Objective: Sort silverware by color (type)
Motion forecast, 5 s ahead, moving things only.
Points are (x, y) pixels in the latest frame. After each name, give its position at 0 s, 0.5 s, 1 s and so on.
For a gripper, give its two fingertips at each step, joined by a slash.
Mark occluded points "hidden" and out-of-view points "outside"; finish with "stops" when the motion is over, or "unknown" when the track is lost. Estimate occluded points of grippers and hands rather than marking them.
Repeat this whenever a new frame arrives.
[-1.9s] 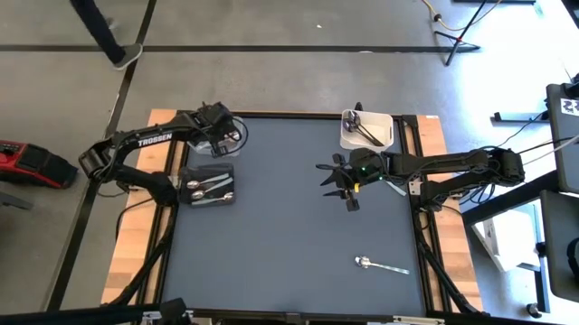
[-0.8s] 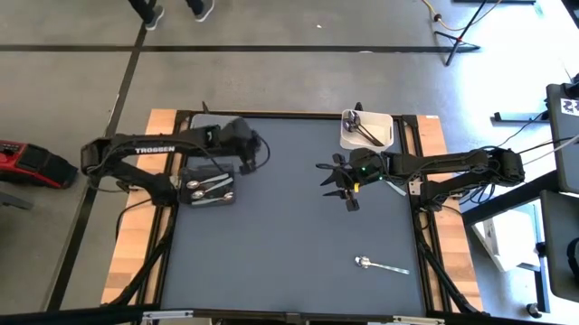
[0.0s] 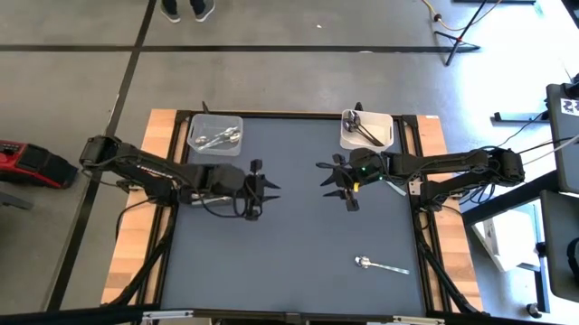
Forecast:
silver spoon with long slim handle: (382, 265) (382, 265) (382, 265) (382, 265) (382, 265) (382, 265) (381, 266) (373, 264) (361, 258) (347, 249) (332, 239)
robot's left gripper: (280, 188)/(280, 195) (282, 204)/(281, 212) (282, 226)/(280, 234) (275, 242)/(273, 250) (274, 244)/(272, 252) (274, 244)/(272, 252) (274, 244)/(272, 252) (274, 244)/(272, 252) (274, 242)/(273, 249) (277, 234)/(277, 242) (286, 221)/(287, 234)
robot's right gripper: (323, 195)/(321, 187) (324, 198)/(323, 189) (350, 220)/(353, 208) (373, 253)/(375, 241) (385, 272)/(387, 263) (384, 271)/(385, 264) (381, 266)/(381, 265) (373, 261)/(373, 261) (360, 256)/(360, 255) (344, 249)/(344, 249) (326, 234)/(326, 234)

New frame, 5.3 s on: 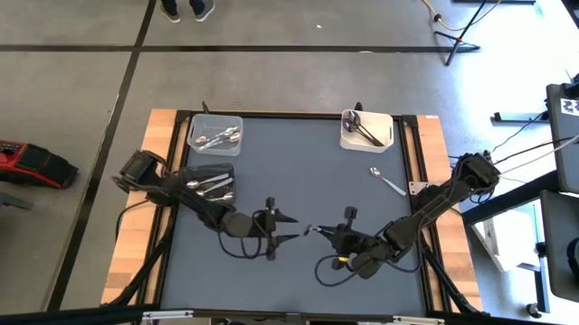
silver spoon with long slim handle: (326, 233) (314, 235) (312, 235) (311, 235) (279, 206) (240, 169) (217, 144) stops
robot's left gripper: (298, 222)/(298, 235) (307, 230)/(307, 244) (307, 228)/(307, 238) (307, 233)/(307, 235) (297, 226)/(297, 227) (252, 166)/(252, 167) (219, 132)/(220, 133) (213, 126)/(214, 127) (213, 126)/(218, 132) (238, 136)/(242, 142) (255, 157)/(257, 164)
robot's right gripper: (320, 229)/(320, 229) (306, 232)/(306, 232) (303, 232)/(303, 232) (302, 236)/(303, 232) (318, 244)/(321, 230) (319, 219)/(322, 206) (319, 197)/(324, 185) (319, 184)/(325, 173) (319, 182)/(324, 171) (335, 183)/(341, 172) (370, 175)/(379, 167)

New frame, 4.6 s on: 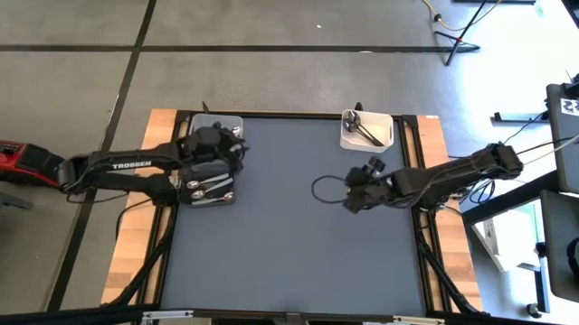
silver spoon with wide pale handle: (387, 181) (387, 181) (386, 181) (381, 181) (375, 180) (359, 181) (336, 183) (313, 185) (305, 185) (300, 185) (276, 179)
robot's left gripper: (244, 140)/(248, 147) (256, 160)/(257, 167) (256, 162)/(258, 169) (256, 162)/(258, 169) (259, 161)/(260, 169) (259, 161)/(261, 169) (263, 158)/(265, 169) (277, 174)/(277, 187) (290, 182)/(289, 195) (296, 187)/(296, 195) (285, 186)/(285, 188)
robot's right gripper: (343, 183)/(350, 173) (372, 177)/(380, 169) (380, 181)/(388, 174) (384, 182)/(385, 181) (381, 180)/(381, 180) (351, 177)/(351, 177) (322, 180)/(322, 179) (297, 185)/(297, 185) (290, 186)/(290, 186) (288, 187)/(288, 187) (297, 191)/(298, 182)

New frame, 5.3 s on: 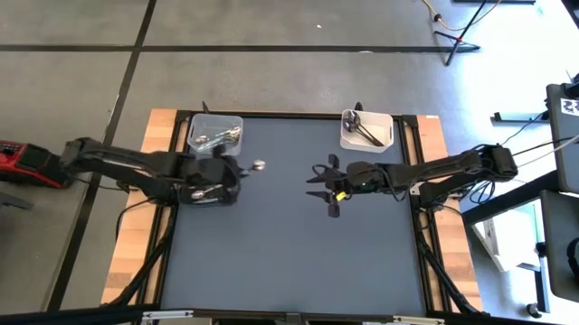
silver spoon with wide pale handle: (244, 171) (222, 176) (216, 180) stops
robot's left gripper: (250, 173)/(250, 176) (220, 176)/(221, 179) (204, 184)/(205, 187) (202, 183)/(205, 189) (237, 178)/(238, 185) (250, 193)/(249, 197) (239, 188)/(239, 189) (232, 187)/(232, 187) stops
robot's right gripper: (307, 192)/(307, 182) (304, 192)/(305, 182) (304, 193)/(304, 183) (303, 192)/(303, 183) (309, 191)/(309, 182) (328, 184)/(328, 184) (341, 172)/(341, 172) (348, 175)/(348, 175) (351, 178)/(351, 178) (360, 178)/(360, 178) (363, 182)/(363, 182)

